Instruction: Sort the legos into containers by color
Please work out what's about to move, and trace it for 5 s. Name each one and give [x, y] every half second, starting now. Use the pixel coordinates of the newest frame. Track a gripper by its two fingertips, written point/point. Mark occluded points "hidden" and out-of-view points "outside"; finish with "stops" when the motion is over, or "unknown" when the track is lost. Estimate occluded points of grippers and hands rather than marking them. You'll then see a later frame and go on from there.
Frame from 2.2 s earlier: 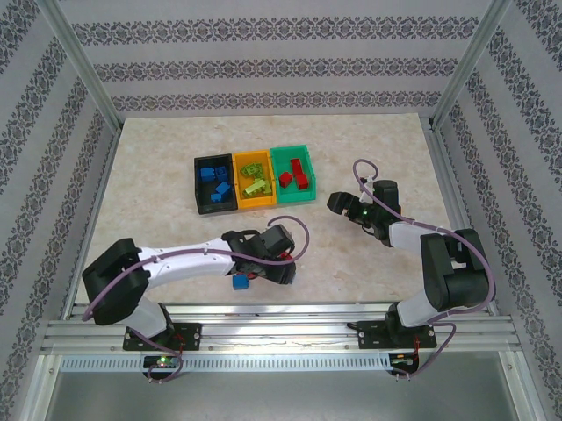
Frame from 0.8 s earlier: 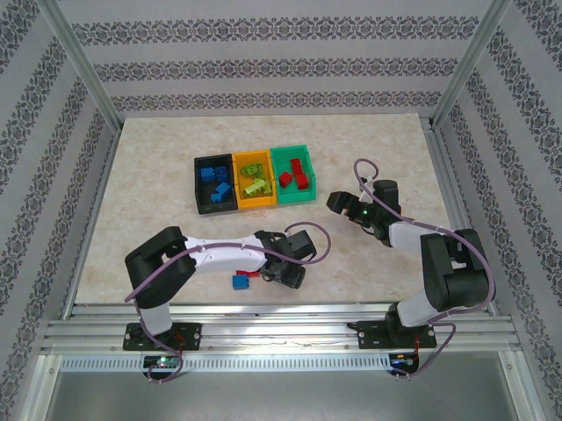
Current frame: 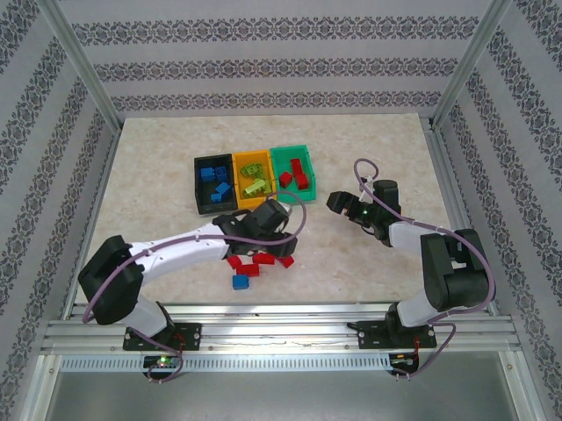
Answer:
blue lego brick: [241, 282] [241, 282] [241, 282] [241, 282] [241, 282] [241, 282] hidden hidden hidden hidden [210, 185]
robot's left gripper: [272, 236]/[290, 243] [234, 202]/[251, 204] [210, 184]/[228, 181] [207, 189]/[229, 185] [213, 221]/[234, 219] [227, 266]/[248, 267] [231, 284]/[251, 286] [241, 276]/[253, 277] [230, 220]/[241, 220] [206, 185]/[220, 184] [204, 183]/[224, 182]
robot's right gripper: [329, 199]/[344, 207] [328, 200]/[344, 208] [328, 200]/[343, 208] [327, 201]/[342, 210] [326, 202]/[341, 210] [326, 202]/[340, 211] [326, 202]/[340, 211] [325, 202]/[340, 211] [324, 202]/[339, 212] [320, 204]/[335, 213] [312, 206]/[328, 212]

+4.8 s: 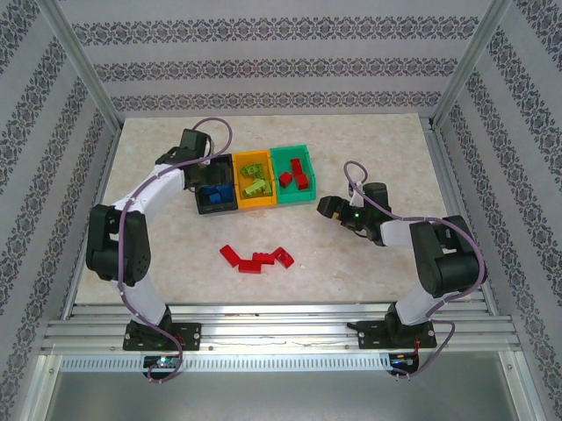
red lego brick: [283, 257] [283, 257] [283, 257] [283, 257] [282, 256] [282, 249] [286, 214] [290, 178] [289, 180] stops
robot's left gripper: [203, 178]/[224, 176] [200, 194]/[221, 193] [198, 206]/[219, 205] [201, 202]/[221, 202] [205, 205]/[224, 204] stops
robot's right gripper: [318, 205]/[333, 214] [297, 211]/[316, 215] [283, 253]/[303, 241] [281, 266]/[298, 252] [283, 262]/[295, 253] [282, 256]/[289, 251] [287, 221]/[294, 218] [291, 177]/[303, 176] [285, 190]/[300, 188] [265, 237]/[279, 228] [265, 261]/[276, 249]

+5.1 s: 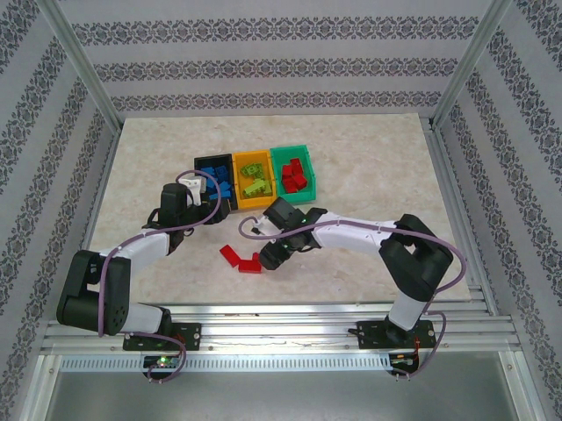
red lego brick: [263, 258] [263, 258] [261, 253] [275, 214] [286, 182] [283, 182] [283, 182] [283, 182] [283, 182] hidden hidden
red lego brick: [249, 267] [249, 267] [249, 267] [249, 267] [249, 267] [249, 267] [249, 267] [249, 267] [245, 262] [263, 213] [275, 190]
robot's right gripper: [264, 261]/[276, 249] [263, 263]/[272, 252] [265, 257]/[268, 253] [273, 208]/[277, 207] [287, 180]/[291, 180] [277, 190]/[290, 190] [250, 272]/[261, 257] [249, 280]/[259, 261] [252, 270]/[256, 263] [259, 230]/[265, 226] [290, 180]/[296, 180]

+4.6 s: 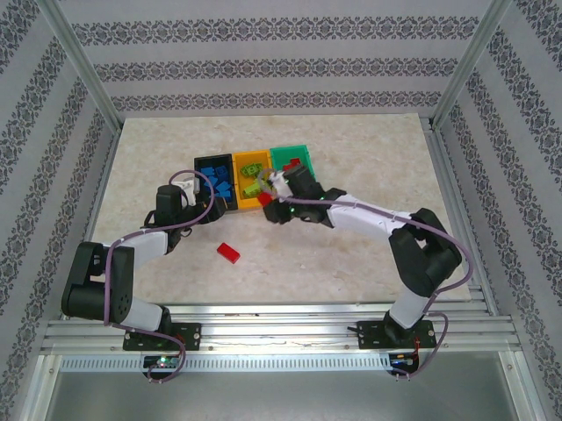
red lego brick: [267, 202] [277, 187] [288, 173] stops
red lego brick: [228, 253] [228, 253] [228, 253] [228, 253] [228, 253] [228, 252] [242, 227] [264, 195] [287, 168] stops
robot's left gripper: [206, 205]/[223, 202] [205, 205]/[222, 201] [206, 205]/[223, 201] [206, 204]/[222, 199] [205, 205]/[221, 200] [204, 204]/[219, 200] [202, 202]/[218, 198] [199, 200]/[215, 196] [195, 200]/[213, 196] [177, 200]/[200, 193] [150, 208]/[178, 198]
robot's right gripper: [267, 212]/[273, 209] [289, 174]/[297, 175] [282, 177]/[296, 178] [240, 247]/[252, 234] [227, 258]/[238, 244] [227, 259]/[234, 249] [241, 239]/[247, 233] [282, 183]/[290, 182] [290, 167]/[305, 168] [299, 176]/[317, 174] [341, 181]/[371, 180]

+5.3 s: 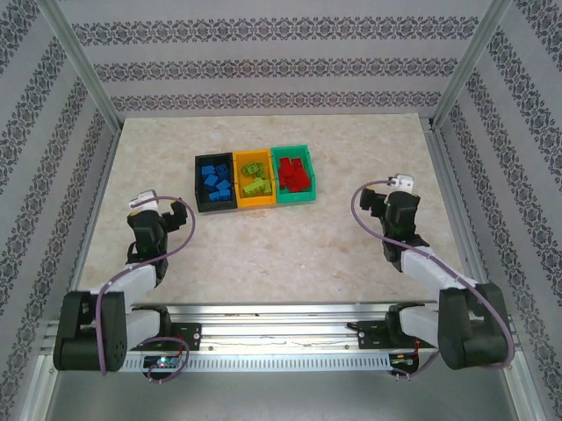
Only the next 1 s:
robot's left gripper: [143, 209]/[173, 200] [153, 204]/[182, 198] [161, 195]/[190, 193]

